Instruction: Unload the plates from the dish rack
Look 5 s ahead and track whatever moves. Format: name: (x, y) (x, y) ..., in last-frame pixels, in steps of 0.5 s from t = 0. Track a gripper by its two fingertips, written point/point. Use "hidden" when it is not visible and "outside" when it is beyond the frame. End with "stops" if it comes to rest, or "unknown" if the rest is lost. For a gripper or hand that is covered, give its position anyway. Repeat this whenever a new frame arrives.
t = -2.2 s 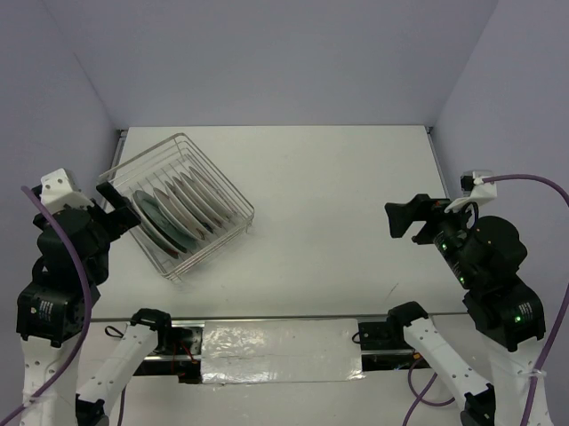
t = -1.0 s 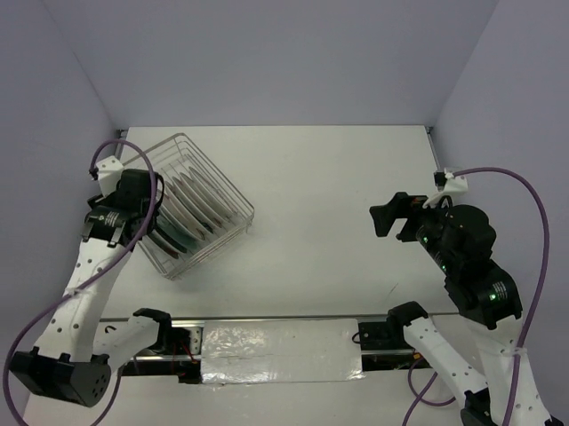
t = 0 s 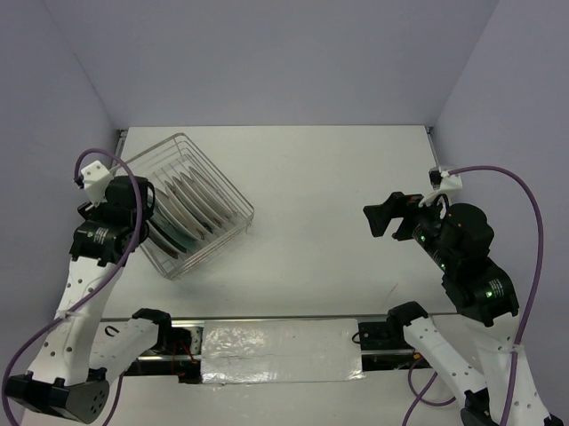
red plate with teal flower: (149, 227) (149, 227) (149, 229) (146, 228) (126, 215) (153, 195) (210, 178) (256, 166) (296, 162) (330, 159) (328, 168)
robot's left gripper: (109, 223)/(132, 207) (118, 226)/(134, 216) (129, 231)/(133, 228) (125, 228)/(129, 226) (100, 210)/(104, 207) (81, 149)/(86, 146) (194, 156)/(196, 155) (209, 161)/(210, 161) (212, 165)/(214, 164) (158, 156)/(184, 146) (131, 181)/(166, 174)
robot's right gripper: (365, 205)/(396, 203) (365, 205)/(396, 202) (364, 204)/(395, 201) (363, 205)/(394, 202) (362, 205)/(392, 202) (353, 201)/(382, 197) (323, 181)/(338, 172) (294, 179)/(306, 174) (285, 168)/(285, 168) (359, 167)/(359, 167) (350, 170)/(351, 171)

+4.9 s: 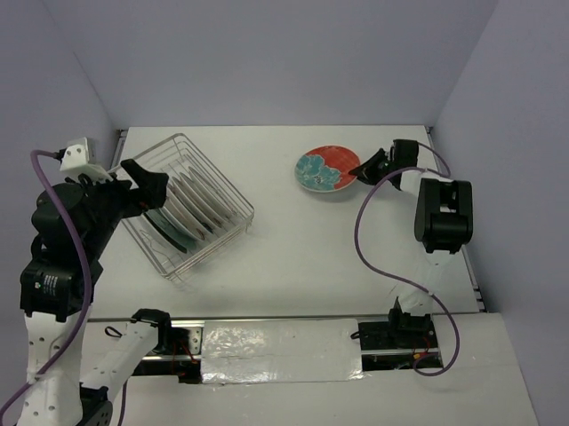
red plate with teal flower: (158, 224) (158, 224) (158, 224) (158, 224) (158, 224) (158, 225) (158, 226) (157, 226) (158, 221) (166, 214) (173, 206)
robot's left gripper: (132, 180)/(167, 173) (126, 193)/(162, 183) (124, 205)/(156, 192) (123, 220)/(141, 208) (128, 223)/(145, 212) (136, 225)/(147, 218) (139, 222)/(143, 219) (138, 221)/(143, 218) (121, 209)/(126, 206) (92, 183)/(98, 180) (119, 187)/(123, 186)
robot's right gripper: (351, 172)/(351, 173) (336, 169)/(357, 181) (338, 177)/(368, 181) (329, 200)/(357, 201) (328, 200)/(356, 200) (327, 200)/(355, 200) (326, 201)/(353, 200) (325, 201)/(352, 200) (324, 202)/(351, 200) (319, 199)/(345, 197) (295, 184)/(309, 178)

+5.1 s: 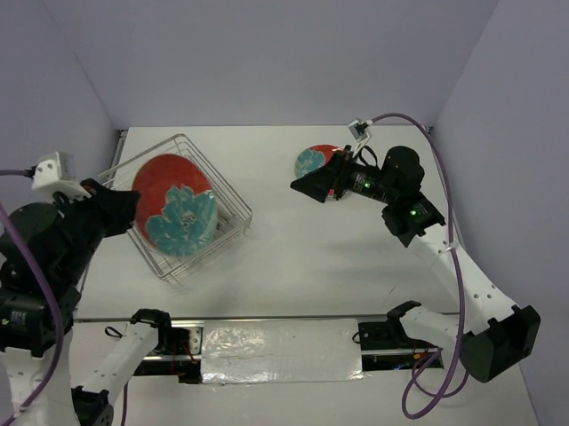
red plate with teal flower: (174, 205) (220, 199) (238, 196) (284, 181) (335, 162) (331, 168) (328, 167) stops
robot's left gripper: (134, 190)/(138, 189) (189, 177)/(191, 177) (194, 174)/(195, 174) (165, 163)/(191, 155) (144, 186)/(176, 180) (155, 201)/(186, 194) (148, 201)/(179, 194) (132, 204)/(165, 192) (131, 212)/(163, 199) (129, 213)/(155, 200) (138, 218)/(149, 212)
robot's right gripper: (291, 183)/(303, 176) (273, 186)/(284, 177) (275, 189)/(275, 189) (330, 168)/(330, 168) (357, 169)/(357, 169) (353, 171)/(355, 173) (343, 168)/(360, 175) (337, 179)/(358, 183) (332, 177)/(354, 182) (347, 172)/(372, 177) (336, 171)/(364, 173)

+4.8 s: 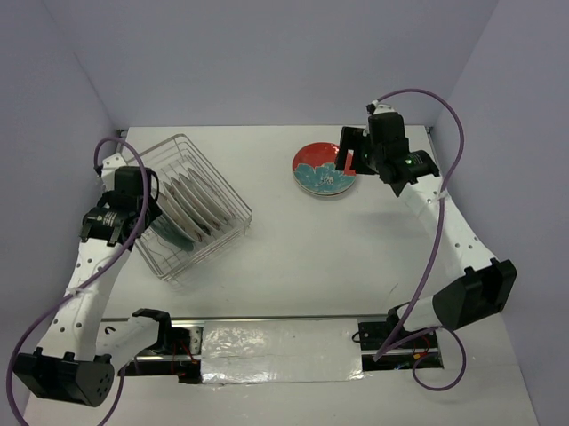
plain grey-green plate: (164, 222) (164, 223) (152, 219) (132, 172) (208, 170) (270, 163) (327, 143) (331, 158) (329, 166) (330, 169) (325, 169)
robot's left gripper: (135, 215)/(148, 207) (143, 218)/(145, 216) (128, 208)/(130, 206) (84, 166)/(88, 165) (188, 166)/(190, 166) (203, 161)/(205, 160) (153, 154)/(181, 147) (151, 201)/(183, 196) stops
robot's right gripper: (337, 161)/(365, 164) (336, 170)/(363, 172) (328, 175)/(354, 176) (308, 171)/(330, 169) (287, 172)/(294, 166) (282, 172)/(283, 172) (355, 151)/(355, 151) (353, 164)/(353, 165) (349, 172)/(350, 173) (347, 171)/(358, 179) (341, 177)/(355, 182)

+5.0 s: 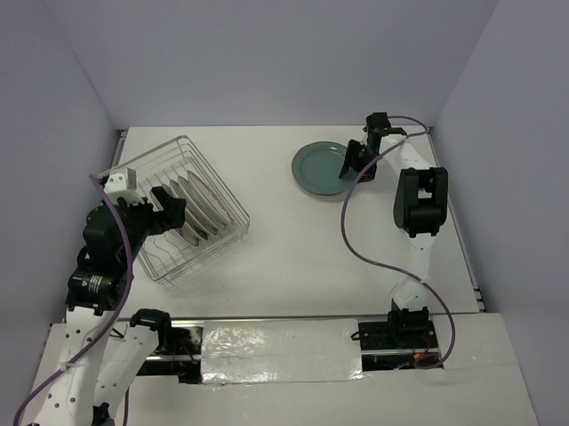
white plate with red characters: (175, 217) (175, 217) (175, 217) (175, 217) (175, 218) (172, 218) (158, 204) (159, 165) (236, 172) (271, 182) (304, 238)
robot's left gripper: (153, 204)/(184, 199) (152, 204)/(184, 199) (153, 205)/(184, 200) (140, 218)/(171, 206) (145, 223)/(166, 212) (156, 220)/(161, 216) (132, 200)/(137, 196) (124, 168)/(126, 167) (196, 171)/(197, 171) (170, 168)/(195, 160) (151, 195)/(180, 186)
robot's right gripper: (340, 177)/(354, 182) (335, 176)/(352, 182) (330, 178)/(347, 184) (339, 181)/(358, 188) (331, 168)/(353, 171) (323, 175)/(345, 176) (318, 179)/(339, 178) (287, 165)/(301, 164) (264, 172)/(270, 168) (304, 182)/(305, 182) (325, 242)/(325, 242)

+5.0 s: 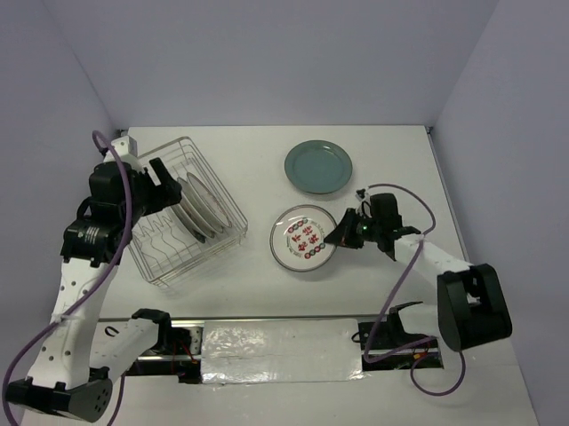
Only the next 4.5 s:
white plate with green lettered rim: (183, 214) (183, 214) (183, 214) (181, 216) (170, 205) (176, 187) (218, 183) (259, 188) (301, 207) (307, 236)
robot's left gripper: (151, 194)/(179, 185) (153, 202)/(180, 195) (161, 212)/(177, 207) (165, 212)/(172, 210) (157, 201)/(163, 198) (134, 174)/(139, 173) (174, 173)/(176, 172) (180, 179)/(205, 173) (152, 192)/(184, 183) (148, 197)/(181, 190)
robot's right gripper: (325, 239)/(325, 239) (321, 235)/(335, 241) (335, 216)/(357, 223) (334, 223)/(356, 228) (330, 219)/(352, 223) (300, 198)/(321, 200) (250, 191)/(260, 186) (267, 183)/(268, 183) (321, 213)/(321, 213) (321, 233)/(324, 233)

